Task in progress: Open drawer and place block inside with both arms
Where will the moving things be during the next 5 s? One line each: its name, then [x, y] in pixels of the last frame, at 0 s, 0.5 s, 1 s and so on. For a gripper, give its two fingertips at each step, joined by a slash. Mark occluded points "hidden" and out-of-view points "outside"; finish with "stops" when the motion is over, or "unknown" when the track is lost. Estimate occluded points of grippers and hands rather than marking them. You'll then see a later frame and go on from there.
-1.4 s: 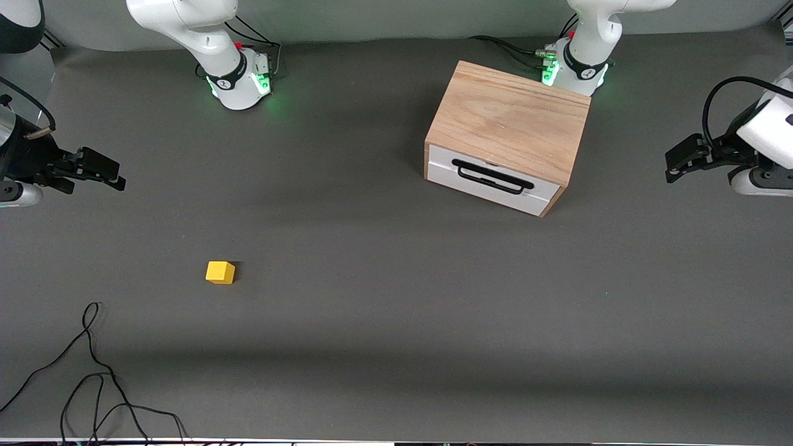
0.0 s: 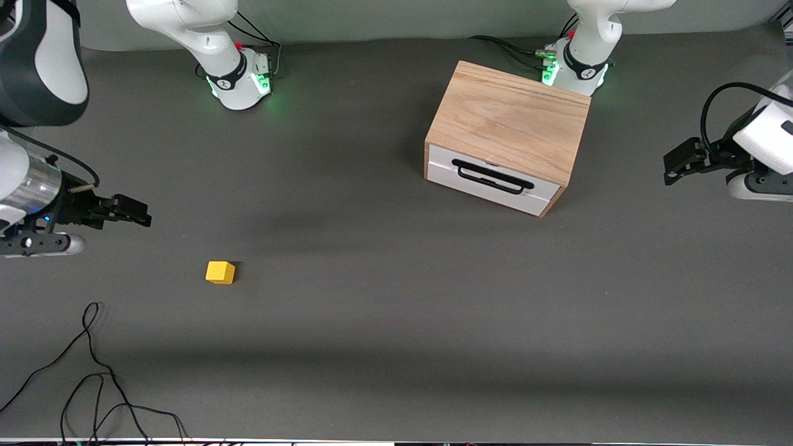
yellow block: [221, 273] [221, 273] [221, 273] [221, 273] [221, 273] [221, 273] [221, 273] [221, 273] [219, 273] [210, 276] [198, 278]
robot's left gripper: [669, 180]/[727, 183] [661, 191]/[717, 194] [642, 214]/[691, 206] [572, 219]/[609, 193] [502, 236]/[525, 202] [490, 225]/[509, 192] [485, 210]/[502, 179] [486, 211]/[502, 180] [477, 216]/[494, 186] [474, 219]/[491, 190] [476, 224]/[495, 194]
robot's right gripper: [104, 225]/[148, 223] [129, 247]/[169, 245] [151, 261]/[188, 260] [170, 277]/[205, 276] [185, 281]/[219, 281] [197, 279]/[228, 278] [201, 277]/[232, 276] [204, 277]/[232, 276] [209, 277]/[228, 277] [205, 282]/[224, 281] [187, 282]/[207, 281]

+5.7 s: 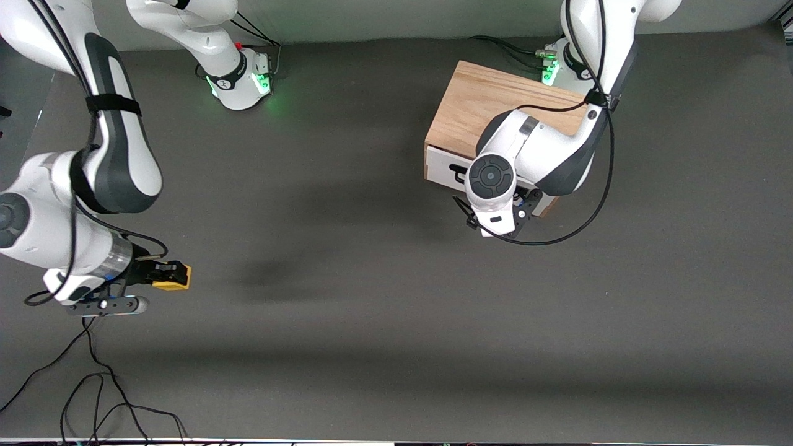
yellow block: [172, 278] [154, 273] [157, 275] [167, 269] [173, 265] [177, 263] [179, 263] [182, 265] [188, 272] [211, 271] [258, 256]
white-fronted wooden drawer: [502, 146] [499, 152] [498, 157] [498, 157] [498, 157] [497, 159] [495, 163] [493, 169] [488, 181] [486, 187] [486, 189]
robot's left gripper: [479, 218]/[497, 189] [473, 227]/[492, 201] [470, 244]/[492, 217] [471, 234]/[492, 207] [478, 229]/[500, 203] [482, 224]/[496, 208] [486, 220]/[491, 215] [483, 226]/[487, 220] [477, 241]/[481, 236] [468, 255]/[479, 243] [472, 263]/[500, 235]
robot's right gripper: [162, 282]/[184, 281] [142, 278]/[167, 276] [145, 282]/[171, 279] [158, 277]/[184, 274] [164, 271]/[189, 267] [166, 270]/[191, 267] [169, 270]/[195, 266] [171, 271]/[196, 267] [176, 279]/[200, 276] [202, 276]/[226, 276] [246, 261]/[269, 264]

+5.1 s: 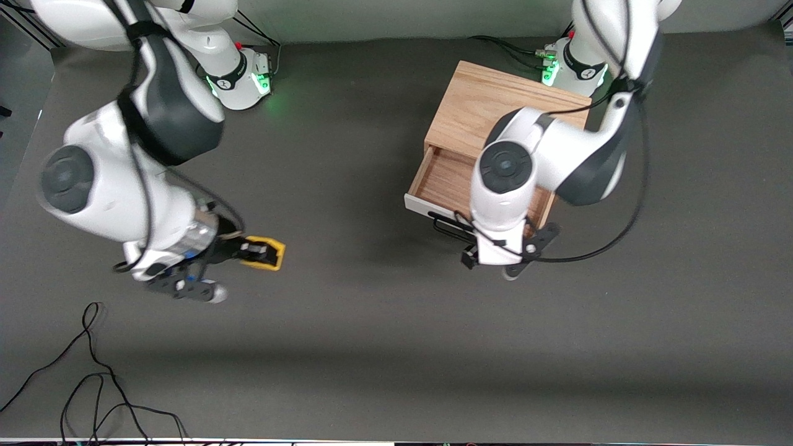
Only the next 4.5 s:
yellow block: [263, 254] [371, 203] [442, 179] [459, 185] stops
robot's left gripper: [478, 261]/[506, 232] [562, 195]/[605, 170] [626, 170]/[683, 164] [642, 200]/[699, 199] [642, 200]/[698, 200] [647, 202]/[704, 201] [681, 178]/[741, 176] [679, 171]/[740, 169] [676, 157]/[736, 155] [673, 144]/[732, 142]
robot's right gripper: [254, 257]/[278, 261] [358, 204]/[381, 212] [436, 176]/[458, 183] [448, 182]/[468, 188] [446, 185]/[471, 193] [446, 185]/[480, 197] [359, 219]/[399, 233] [171, 245]/[212, 256] [103, 222]/[145, 230] [103, 211]/[145, 215]

